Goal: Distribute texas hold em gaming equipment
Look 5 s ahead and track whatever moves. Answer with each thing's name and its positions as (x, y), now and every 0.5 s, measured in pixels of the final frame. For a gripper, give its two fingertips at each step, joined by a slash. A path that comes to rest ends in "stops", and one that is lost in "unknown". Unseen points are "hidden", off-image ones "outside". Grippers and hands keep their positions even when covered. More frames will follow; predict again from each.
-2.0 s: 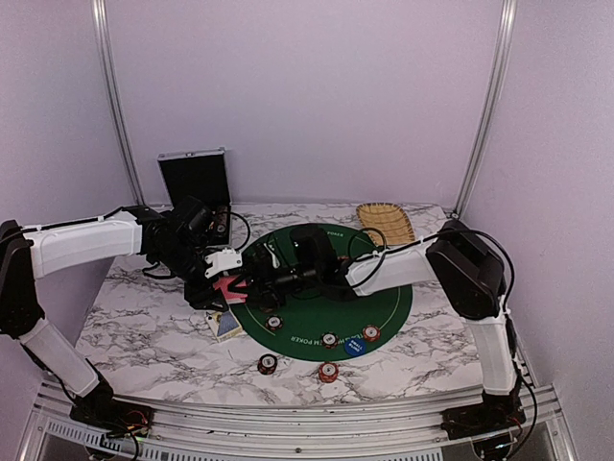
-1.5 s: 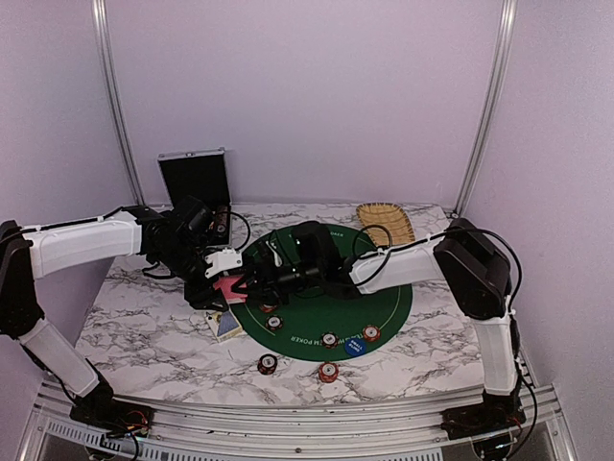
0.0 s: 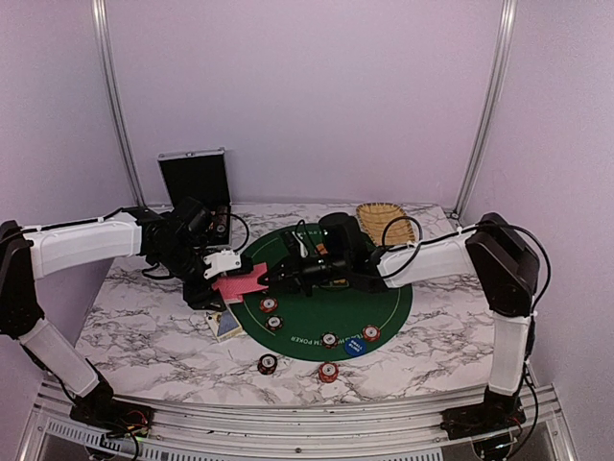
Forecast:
red-backed playing card: (246, 279) (250, 270) (255, 260) (257, 263) (256, 266) (256, 266) (256, 266) (256, 266) hidden hidden hidden
robot's right gripper: (260, 281)/(260, 281) (279, 261)/(279, 261) (266, 260)/(266, 260) (262, 264)/(264, 266) (260, 259)/(272, 267) (274, 261)/(295, 272) (256, 274)/(273, 291) (237, 274)/(250, 293) (221, 275)/(234, 295) (210, 276)/(222, 296) (219, 281)/(231, 295)

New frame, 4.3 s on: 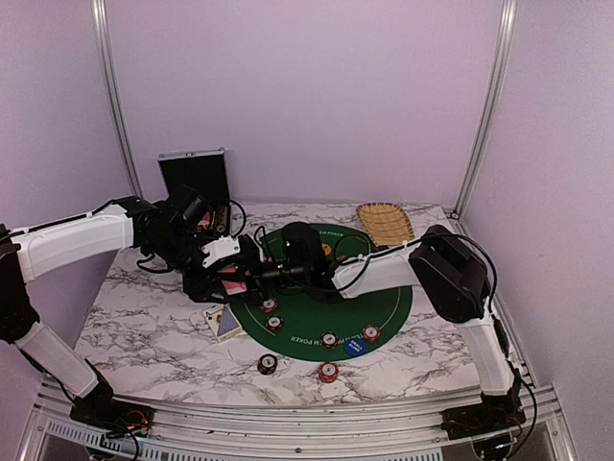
red-backed playing card: (229, 279) (229, 280) (230, 280) (234, 279) (238, 277) (244, 275) (269, 265) (313, 240) (325, 233) (324, 237) (326, 238)
robot's right gripper: (211, 274)/(223, 294) (214, 282)/(226, 297) (224, 279)/(234, 291) (233, 278)/(238, 285) (240, 279)/(244, 283) (252, 274)/(253, 274) (274, 267)/(274, 267) (323, 241)/(323, 241) (328, 233)/(328, 233) (328, 238)/(329, 239) (330, 235)/(336, 238)

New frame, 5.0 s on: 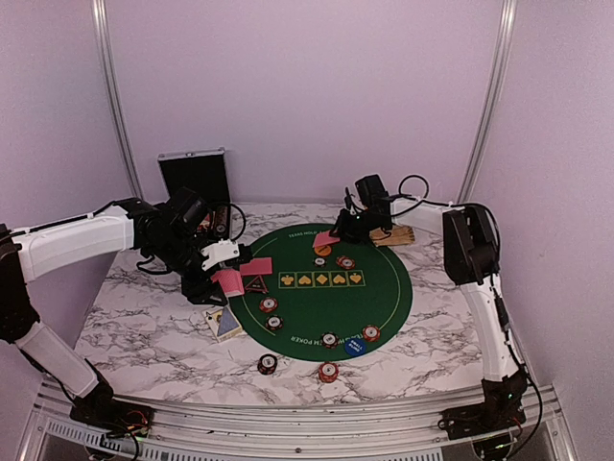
robot's right gripper: (330, 235)/(337, 238) (331, 238)/(347, 243) (332, 225)/(356, 233) (307, 244)/(334, 254) (262, 266)/(285, 278) (235, 288)/(254, 303) (226, 283)/(242, 302) (210, 280)/(225, 300) (213, 283)/(226, 300) (226, 282)/(236, 296) (233, 282)/(239, 290)

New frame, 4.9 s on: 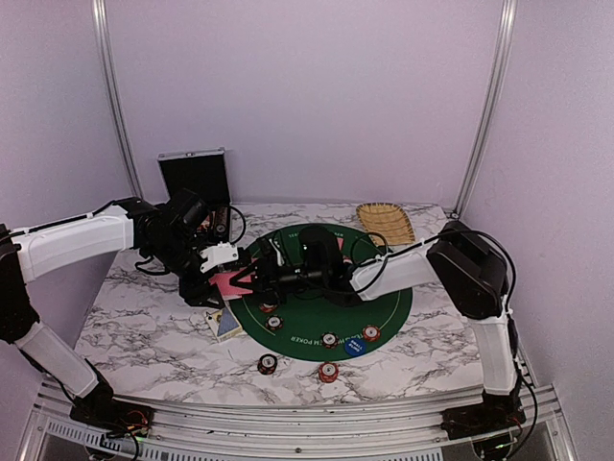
red-backed playing card: (233, 283) (237, 282) (257, 284) (300, 288) (342, 299) (348, 314) stops
robot's right gripper: (232, 282)/(239, 291) (240, 283)/(242, 286) (251, 281)/(251, 281) (306, 283)/(306, 283) (348, 302)/(348, 302) (352, 315)/(352, 315) (354, 313)/(359, 315) (352, 306)/(365, 310) (351, 288)/(375, 294) (272, 278)/(293, 292) (228, 280)/(245, 297)

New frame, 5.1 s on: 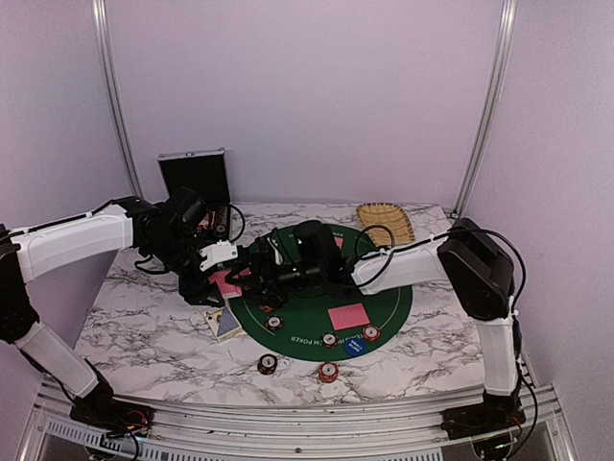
red-backed playing card: (225, 282) (225, 282) (225, 282) (229, 283) (236, 283) (245, 284) (255, 283) (261, 274) (254, 271) stops
robot's right gripper: (226, 280)/(243, 298) (211, 281)/(226, 301) (208, 284)/(222, 303) (222, 281)/(234, 297) (231, 281)/(238, 290) (242, 282)/(245, 286) (259, 281)/(261, 283) (270, 266)/(271, 267) (263, 261)/(264, 262) (264, 253)/(266, 256) (265, 253)/(268, 255)

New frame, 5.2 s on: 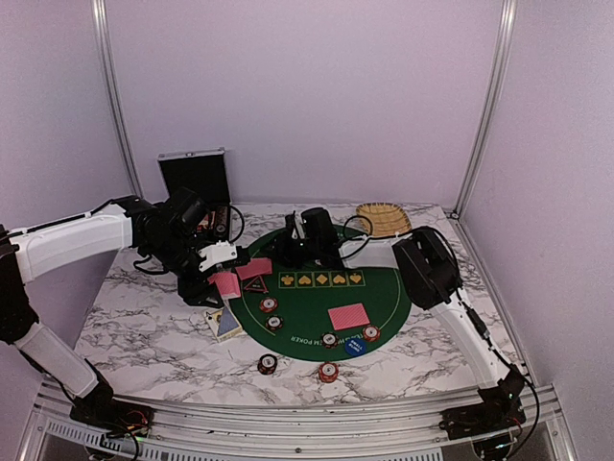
red-backed playing card: (224, 283) (225, 280) (226, 279) (227, 278) (227, 278) (227, 279) (231, 281) (235, 281) (241, 280) (248, 279) (250, 278)
robot's right gripper: (263, 250)/(270, 255) (265, 238)/(280, 249) (245, 286)/(257, 298) (235, 276)/(244, 291) (219, 272)/(228, 287) (207, 275)/(218, 290) (218, 277)/(227, 289) (228, 276)/(234, 283) (239, 275)/(240, 276) (252, 272)/(252, 272) (252, 271)/(255, 275)

